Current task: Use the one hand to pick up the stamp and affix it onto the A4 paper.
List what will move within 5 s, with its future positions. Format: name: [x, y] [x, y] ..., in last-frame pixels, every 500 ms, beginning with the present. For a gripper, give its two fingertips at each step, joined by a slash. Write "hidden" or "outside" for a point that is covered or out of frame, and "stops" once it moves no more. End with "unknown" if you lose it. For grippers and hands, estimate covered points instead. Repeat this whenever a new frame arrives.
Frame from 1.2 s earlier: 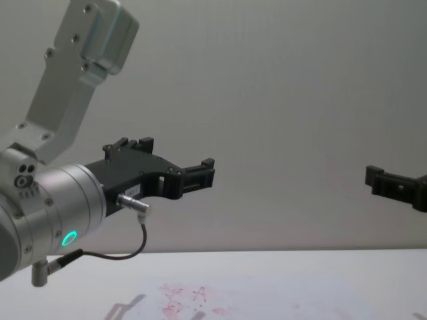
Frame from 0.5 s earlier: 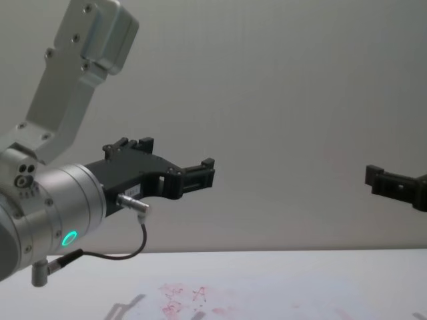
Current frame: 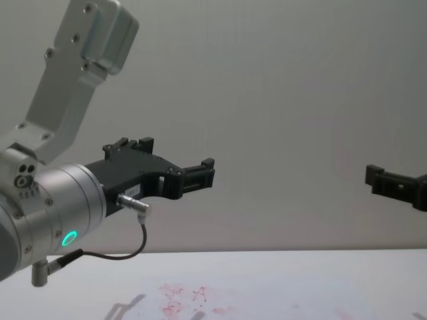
wooden stamp: hidden hidden hidden hidden hidden hidden hidden hidden hidden [386, 263] [358, 285]
right gripper: [371, 174]/[426, 155] [406, 187]/[426, 169] outside outside outside outside outside outside outside [369, 265]/[394, 257] [343, 288]/[367, 281]

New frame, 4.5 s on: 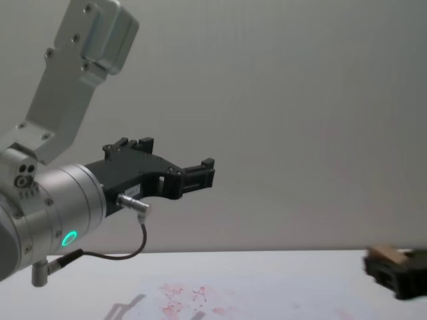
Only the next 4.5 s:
wooden stamp: [386, 263] [358, 285] [330, 307] [335, 291] [340, 275] [360, 246] hidden hidden hidden hidden
white A4 paper with red marks: [252, 302] [252, 302] [252, 302] [258, 300] [263, 299] stops
right gripper: [369, 265]/[394, 257] [343, 288]/[367, 281] [317, 312]/[340, 305] [322, 295]/[344, 289] [326, 279]/[349, 273] [345, 250]/[369, 246] outside outside outside outside

